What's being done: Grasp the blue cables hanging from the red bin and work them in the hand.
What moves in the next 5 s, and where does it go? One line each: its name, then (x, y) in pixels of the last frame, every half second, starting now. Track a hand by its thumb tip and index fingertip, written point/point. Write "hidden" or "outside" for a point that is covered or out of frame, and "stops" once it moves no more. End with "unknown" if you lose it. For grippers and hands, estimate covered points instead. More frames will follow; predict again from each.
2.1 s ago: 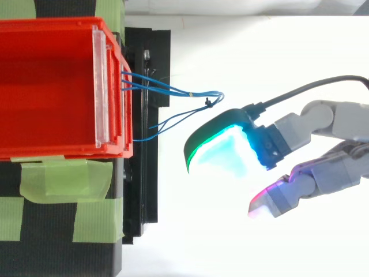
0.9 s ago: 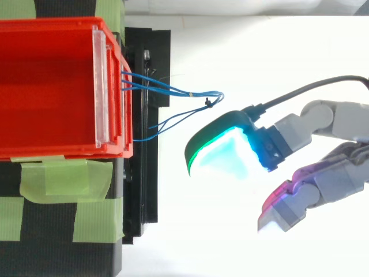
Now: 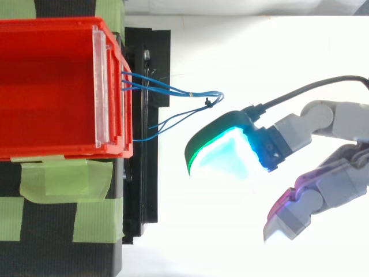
blue cable bundle: (174, 99) (174, 99) (174, 99) (174, 99) (174, 99) (174, 99) (174, 99) (174, 99) (174, 99) (174, 104) (173, 124)
five-fingered robot hand: (368, 276)/(198, 178) (368, 265)/(204, 168) (368, 231)/(220, 138) (359, 185)/(251, 116) (355, 145)/(268, 90) (359, 113)/(264, 61) (331, 107)/(241, 69) (318, 107)/(230, 72) (297, 117)/(206, 75) (278, 131)/(187, 83) (266, 165)/(169, 111)

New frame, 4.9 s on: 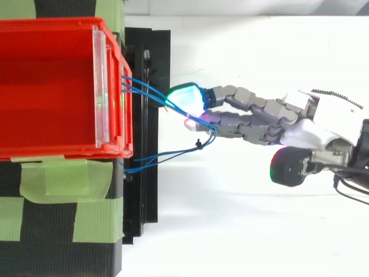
blue cable bundle: (172, 123) (180, 127) (188, 132) (195, 135) (198, 136) (199, 138) (201, 131) (205, 117) (209, 111) (211, 106) (214, 101)
five-fingered robot hand: (268, 164)/(170, 109) (260, 168)/(168, 120) (253, 173)/(167, 132) (246, 179)/(169, 147) (240, 190)/(181, 176) (235, 197)/(189, 192) (238, 187)/(191, 182) (238, 164)/(194, 159) (237, 150)/(198, 147) (237, 139)/(201, 137) (236, 128)/(205, 127)

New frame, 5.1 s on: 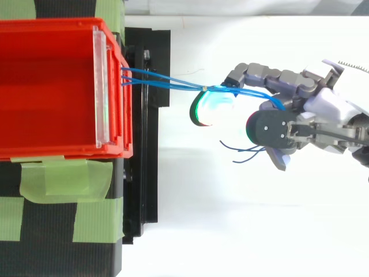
blue cable bundle: (214, 100) (215, 103) (215, 103) (215, 103) (215, 103) (215, 103) (215, 103) (215, 103) (218, 81) (213, 60) (207, 50)
five-fingered robot hand: (236, 126)/(205, 125) (233, 133)/(205, 129) (233, 133)/(205, 129) (233, 133)/(205, 129) (233, 133)/(205, 129) (233, 133)/(205, 129) (233, 133)/(205, 129) (233, 133)/(205, 129) (227, 98)/(207, 92) (212, 69)/(195, 65) (198, 56)/(183, 57)

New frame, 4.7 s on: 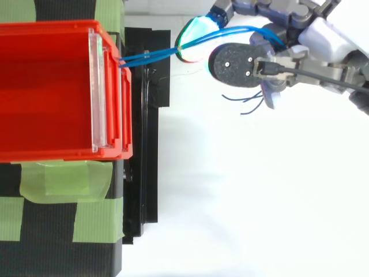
blue cable bundle: (209, 55) (205, 46) (218, 36) (224, 31) (220, 37) (219, 41) (218, 43) (217, 50) (215, 60) (213, 72) (210, 91)
five-fingered robot hand: (204, 63)/(187, 61) (193, 51)/(179, 55) (211, 20)/(195, 33) (214, 5)/(203, 26) (212, 14)/(204, 39) (210, 26)/(205, 43) (208, 36)/(205, 42) (206, 46)/(205, 51) (202, 56)/(204, 66) (198, 70)/(202, 82) (193, 102)/(197, 104)

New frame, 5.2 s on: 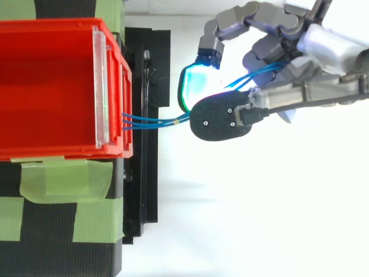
blue cable bundle: (209, 99) (207, 98) (205, 96) (205, 92) (205, 89) (205, 87) (204, 102) (203, 124) (204, 134) (204, 142) (203, 144)
five-fingered robot hand: (191, 115)/(195, 113) (187, 113)/(180, 109) (184, 110)/(173, 108) (184, 107)/(177, 109) (184, 104)/(181, 110) (183, 102)/(179, 109) (182, 122)/(172, 122) (184, 150)/(174, 143) (183, 162)/(177, 153) (180, 171)/(175, 161) (179, 174)/(174, 164)

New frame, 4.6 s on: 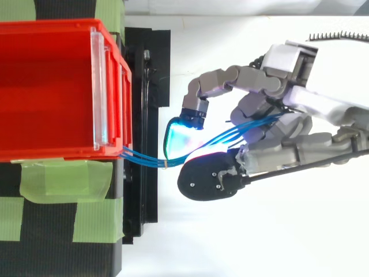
blue cable bundle: (204, 144) (203, 144) (203, 145) (202, 145) (202, 144) (201, 142) (199, 139) stops
five-fingered robot hand: (179, 173)/(175, 163) (179, 174)/(174, 164) (178, 175)/(173, 165) (178, 176)/(172, 165) (177, 173)/(170, 163) (175, 171)/(169, 162) (171, 169)/(165, 158) (166, 170)/(161, 157) (164, 171)/(161, 160) (162, 173)/(160, 164) (161, 172)/(159, 163)

